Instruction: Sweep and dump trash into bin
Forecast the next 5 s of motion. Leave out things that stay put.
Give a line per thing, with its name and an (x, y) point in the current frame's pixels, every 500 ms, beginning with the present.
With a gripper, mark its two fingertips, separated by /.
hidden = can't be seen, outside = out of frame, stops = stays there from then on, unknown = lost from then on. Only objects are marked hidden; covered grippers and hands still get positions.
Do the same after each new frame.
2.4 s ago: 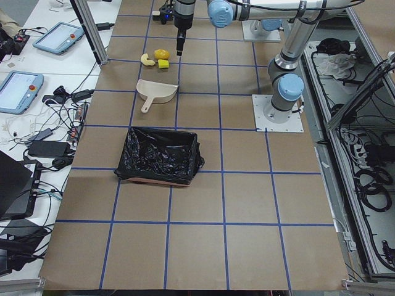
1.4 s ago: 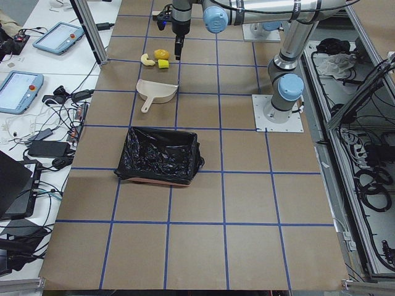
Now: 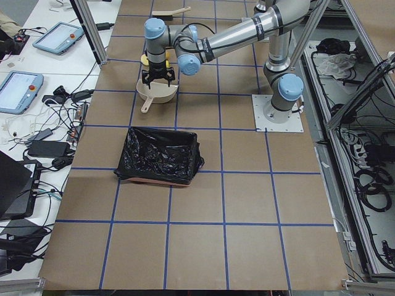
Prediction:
robot's left gripper: (151, 88)/(168, 86) (145, 96)/(163, 95) (145, 102)/(162, 102) (146, 105)/(162, 105) (142, 103)/(159, 104) (139, 102)/(156, 103) (140, 106)/(156, 106) (143, 109)/(155, 109) (143, 108)/(154, 109) (146, 107)/(152, 107) (146, 106)/(152, 106)
robot's right gripper: outside outside (182, 7)/(181, 0) (182, 12)/(182, 6) (183, 14)/(182, 9) (183, 16)/(183, 10) (183, 16)/(183, 12) (183, 17)/(183, 13) (183, 15)/(183, 14) (181, 15)/(181, 13) (179, 20)/(179, 18)

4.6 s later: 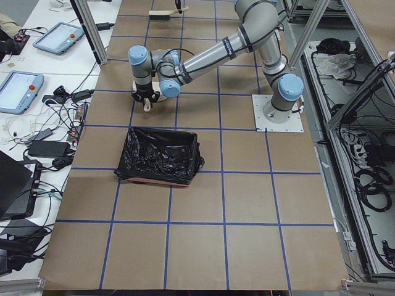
hand brush with black bristles: (165, 14) (163, 19) (161, 25) (161, 32) (160, 38) (160, 44) (159, 50) (159, 56) hidden hidden hidden
robot's right gripper: (181, 15)/(181, 14) (179, 22)/(179, 20) (176, 29)/(177, 27) (176, 36)/(177, 34) (177, 43)/(178, 41) (176, 48)/(177, 46) (176, 54)/(177, 52) (174, 60)/(176, 58) (174, 66)/(175, 64) (175, 72)/(176, 70) (174, 77)/(176, 75)

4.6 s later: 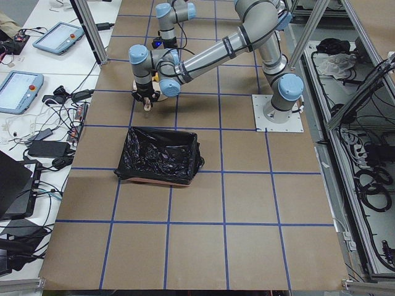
beige dustpan: (152, 90) (152, 90) (152, 90) (152, 90) (151, 90) (151, 89) (147, 90) (146, 95) (149, 113) (154, 129) (163, 141)
hand brush with black bristles: hidden hidden hidden hidden hidden (151, 39) (155, 21) (160, 8) (164, 7) (166, 10) (167, 11)
pale yellow curved food piece: hidden hidden hidden hidden hidden (138, 85) (135, 87) (134, 93) (136, 112) (142, 128) (150, 141)
orange potato-shaped lump: (160, 76) (159, 80) (157, 83) (156, 85) (156, 84) (155, 84) (153, 84) (152, 88) (155, 105) hidden hidden
yellow sponge block: hidden hidden hidden (162, 91) (162, 90) (161, 90) (160, 90) (160, 94) (165, 110) (172, 125) (180, 138)
robot's left gripper: (146, 106)/(152, 106) (146, 106)/(152, 106) (146, 106)/(152, 106) (146, 106)/(152, 106) (146, 106)/(152, 106) (145, 106)/(151, 106) (143, 107)/(149, 106) (145, 113)/(152, 113) (153, 135)/(160, 133) (160, 152)/(167, 150) (166, 166)/(175, 165)
robot's right gripper: (175, 73)/(177, 71) (174, 79)/(176, 77) (176, 82)/(177, 81) (174, 79)/(176, 77) (171, 69)/(172, 67) (168, 44)/(170, 42) (171, 21)/(172, 19) (177, 10)/(177, 8) (180, 10)/(180, 8) (181, 13)/(182, 11) (182, 15)/(182, 13)

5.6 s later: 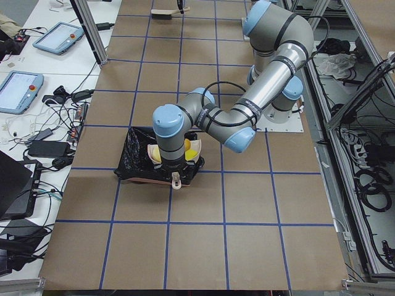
orange potato-shaped lump: (183, 145) (185, 149) (184, 148) (183, 147) (181, 146) (179, 146) (177, 147) (174, 148) stops
yellow sponge block: (191, 154) (192, 158) (188, 158) (185, 158) (185, 156) (183, 157) (182, 160) (180, 163) stops
robot's left gripper: (172, 180)/(181, 179) (173, 184)/(182, 183) (169, 182)/(178, 181) (166, 177)/(175, 176) (165, 176)/(174, 175) (162, 173)/(171, 173) (162, 172)/(171, 172) (156, 165)/(165, 164) (154, 164)/(163, 163) (151, 161)/(160, 161) (148, 156)/(157, 156)
robot's right gripper: (182, 16)/(182, 14) (182, 16)/(182, 14) (181, 14)/(181, 7) (183, 1)/outside outside outside outside outside stops

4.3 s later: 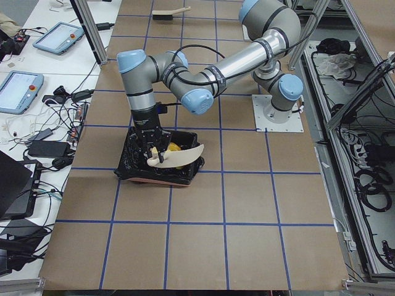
beige dustpan: (175, 156) (173, 155) (171, 153) (168, 149) (161, 130) (153, 99) (149, 81) (151, 85) (153, 89) (154, 91) (154, 94)
robot's left gripper: (153, 163)/(162, 162) (148, 157)/(157, 156) (148, 155)/(157, 155) (145, 153)/(154, 153) (139, 137)/(147, 138) (134, 105)/(141, 107) (140, 92)/(147, 92) (144, 99)/(150, 98) (146, 103)/(152, 103) (146, 104)/(152, 104) (146, 106)/(152, 106)

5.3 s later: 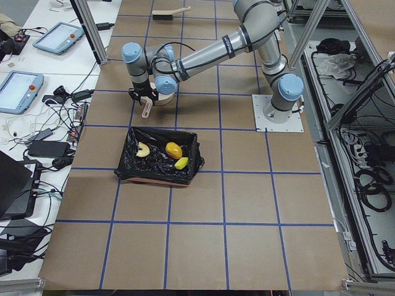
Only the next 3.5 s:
robot's left gripper: (143, 105)/(154, 105) (138, 90)/(155, 89) (145, 70)/(162, 64) (158, 57)/(169, 46) (168, 57)/(173, 44) (172, 57)/(175, 44) (175, 60)/(178, 48) (176, 60)/(179, 48)

